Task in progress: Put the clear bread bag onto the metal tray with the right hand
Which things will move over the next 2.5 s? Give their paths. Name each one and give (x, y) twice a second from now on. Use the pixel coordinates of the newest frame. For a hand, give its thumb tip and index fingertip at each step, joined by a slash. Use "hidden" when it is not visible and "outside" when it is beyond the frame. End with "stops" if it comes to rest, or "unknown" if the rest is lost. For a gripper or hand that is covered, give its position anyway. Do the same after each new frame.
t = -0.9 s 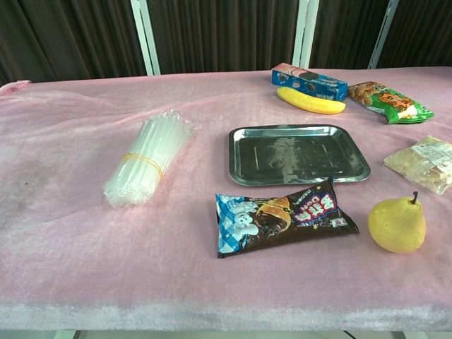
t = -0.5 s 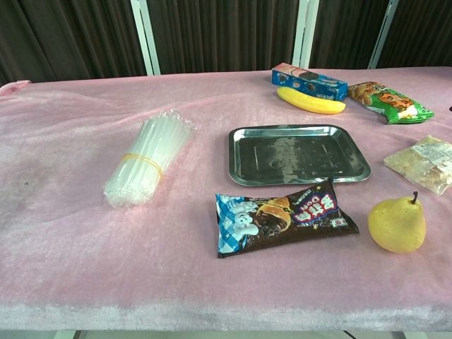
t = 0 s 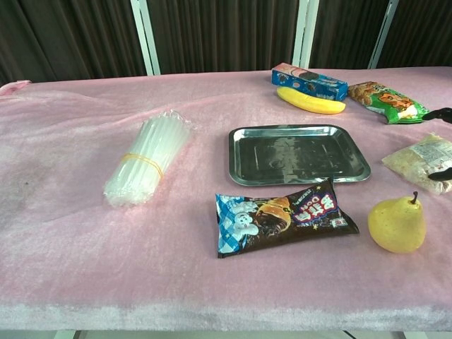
clear bread bag: (424, 164) (427, 160) (418, 114) (337, 106) (307, 129) (307, 129)
right robot hand: (429, 177)/(423, 117) (428, 165)/(428, 133) (418, 114)/(424, 87) (344, 99)/(347, 40) (351, 92)/(363, 7) outside

